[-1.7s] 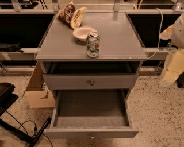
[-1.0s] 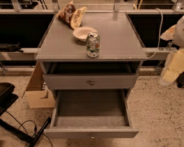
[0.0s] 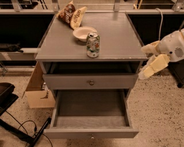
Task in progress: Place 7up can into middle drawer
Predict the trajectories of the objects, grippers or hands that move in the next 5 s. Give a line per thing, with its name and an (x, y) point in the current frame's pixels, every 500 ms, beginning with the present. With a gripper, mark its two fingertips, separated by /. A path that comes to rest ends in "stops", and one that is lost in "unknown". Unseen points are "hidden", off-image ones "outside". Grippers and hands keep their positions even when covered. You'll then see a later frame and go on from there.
green and silver 7up can: (93, 45) (93, 45) (93, 45) (93, 45) (93, 45) (93, 45) (93, 45) (92, 45) (89, 43) (91, 41) (93, 40)
robot gripper: (142, 49)/(140, 78) (134, 47)/(134, 77) (130, 46)/(128, 76) (125, 44)/(121, 71) (116, 37)/(110, 61) (109, 33)/(101, 55) (101, 28)/(93, 50) (91, 30)/(86, 44) (86, 32)/(82, 42) (87, 30)/(83, 40) (89, 28)/(85, 40)

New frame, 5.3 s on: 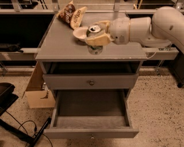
green and silver 7up can: (95, 39) (95, 64) (97, 81) (100, 92) (100, 97) (97, 102) (89, 105) (80, 107) (75, 108) (74, 110) (74, 111)
robot gripper: (90, 26)/(86, 40) (90, 52)/(86, 65) (94, 70)/(89, 83) (97, 81)/(92, 93) (97, 87)/(92, 97) (95, 92)/(90, 102) (87, 96)/(82, 106) (77, 99)/(73, 109) (72, 100)/(69, 111) (71, 102)/(68, 113) (71, 103)/(68, 114)

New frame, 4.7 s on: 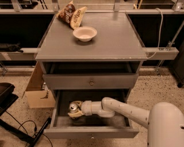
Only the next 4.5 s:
robot gripper: (71, 103)/(68, 114) (71, 103)/(68, 114) (71, 102)/(68, 114) (73, 99)/(69, 118) (75, 96)/(70, 122) (75, 96)/(72, 124) (76, 97)/(77, 128) (78, 101)/(85, 134) (87, 102)/(94, 139) (94, 101)/(101, 141)

